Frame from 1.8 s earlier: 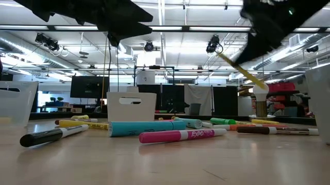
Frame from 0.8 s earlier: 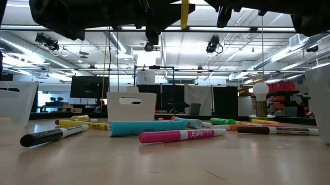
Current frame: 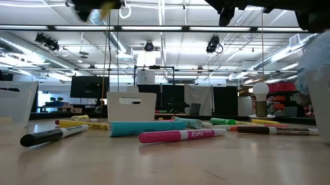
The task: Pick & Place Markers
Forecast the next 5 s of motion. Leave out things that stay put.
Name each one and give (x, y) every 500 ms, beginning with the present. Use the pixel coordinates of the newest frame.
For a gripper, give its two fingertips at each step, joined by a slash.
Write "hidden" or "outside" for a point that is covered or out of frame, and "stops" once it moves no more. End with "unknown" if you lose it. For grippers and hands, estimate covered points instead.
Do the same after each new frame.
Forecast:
white marker with dark red cap: (76, 121) (76, 121) (76, 121) (76, 121) (76, 121) (76, 121) (76, 121) (76, 121) (76, 121) (76, 121) (92, 122)
robot's left gripper: (117, 5)/(116, 1) outside outside outside outside outside outside outside (104, 58)/(110, 55) (76, 98)/(82, 102) (67, 121)/(74, 123)
robot's right gripper: outside outside outside outside outside/(183, 1) outside/(183, 2) outside/(183, 2) outside/(182, 4) outside/(182, 7) (182, 3)/(182, 11) (182, 5)/(181, 13)

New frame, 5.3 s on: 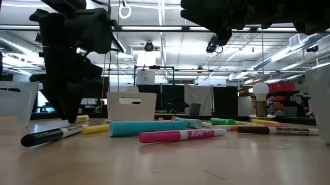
white marker with dark red cap: (114, 122) (117, 122) (117, 122) (107, 122) (105, 121) (148, 117) (154, 119) (153, 119) (153, 119) (152, 119) (145, 119)
white marker with black cap: (55, 135) (56, 135) (56, 135) (55, 135) (54, 135) (48, 135) (58, 135) (55, 135) stops
robot's left gripper: (65, 118)/(72, 121) (94, 103)/(98, 103) (126, 106)/(124, 109) (124, 123)/(120, 127) (120, 126)/(119, 127) (135, 84)/(135, 84) (149, 71)/(149, 71) (143, 75)/(143, 75) (128, 86)/(128, 86) stops
robot's right gripper: (182, 6)/(181, 14) (181, 8)/(181, 16) (180, 9)/(180, 17) (179, 9)/(180, 17) (179, 9)/(180, 17) (179, 10)/(180, 18) (179, 17)/(180, 25) (176, 80)/(178, 85) (169, 104)/(170, 106) (162, 118)/(163, 118) (162, 118)/(162, 118)

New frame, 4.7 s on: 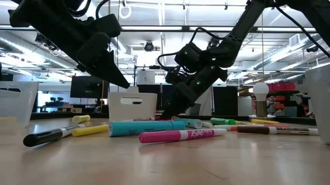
white marker with dark red cap: (152, 119) (141, 118) (140, 98) (136, 93) (132, 88) (125, 74) (118, 74) hidden hidden hidden hidden
robot's left gripper: (128, 86)/(129, 86) (128, 86)/(129, 86) (132, 61)/(132, 61) (122, 82)/(119, 84) (118, 91)/(117, 92) (110, 75)/(111, 75) (118, 84)/(119, 84) (126, 107)/(128, 106) (129, 100)/(134, 99) (129, 61)/(132, 59) (133, 55)/(134, 49)
robot's right gripper: (161, 118)/(162, 118) (162, 118)/(162, 118) (158, 98)/(158, 98) (153, 88)/(153, 88) (151, 86)/(151, 86) (180, 85)/(180, 86) (164, 62)/(164, 63) (171, 73)/(171, 74) (168, 70)/(168, 72) (149, 37)/(150, 39) (146, 14)/(147, 18)

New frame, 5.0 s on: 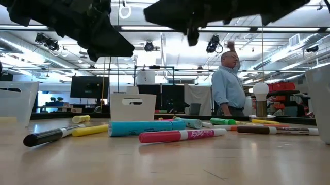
robot's right gripper: (146, 14)/(147, 18) (211, 44)/(212, 48) (244, 84)/(242, 88) (219, 77)/(213, 85) (177, 113)/(168, 113) (175, 133)/(169, 130) (197, 70)/(194, 71) outside outside outside outside

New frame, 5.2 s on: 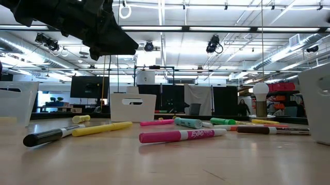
thin orange-red marker: (251, 127) (251, 127) (251, 127) (251, 127) (250, 126) (246, 117) (242, 108) (226, 77) (195, 15) (188, 9) (184, 9)
robot's left gripper: (136, 52)/(138, 47) (135, 52)/(138, 47) (135, 52)/(138, 47) (135, 52)/(138, 47) (135, 52)/(138, 47) (135, 52)/(138, 47) (135, 52)/(138, 47) (138, 48)/(140, 43) (173, 25)/(174, 16) (194, 13)/(196, 2) (189, 26)/(190, 24)
robot's right gripper: outside (233, 42)/(236, 46) (212, 78)/(221, 82) (238, 112)/(232, 111) (254, 123)/(248, 121) (254, 127)/(249, 126) (255, 131)/(253, 131) (214, 64)/(214, 64) outside outside outside

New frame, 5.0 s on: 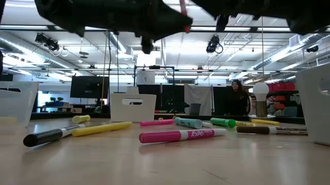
thin orange-red marker: (184, 9) (139, 54) (130, 93) hidden hidden hidden hidden hidden hidden hidden hidden
robot's left gripper: (189, 26)/(190, 24) (132, 67)/(133, 66) (126, 100)/(127, 99) (125, 112)/(127, 112) (124, 113)/(127, 112) (124, 113)/(129, 112) (130, 82)/(134, 79) (144, 52)/(146, 48) (140, 53)/(141, 46) stops
robot's right gripper: outside outside (210, 1)/(210, 6) (210, 4)/(209, 9) (210, 7)/(209, 11) (210, 7)/(209, 12) (210, 12)/(209, 17) (210, 26)/(210, 31) (220, 91)/(225, 93) (232, 116)/(240, 115) (244, 131)/(246, 130)

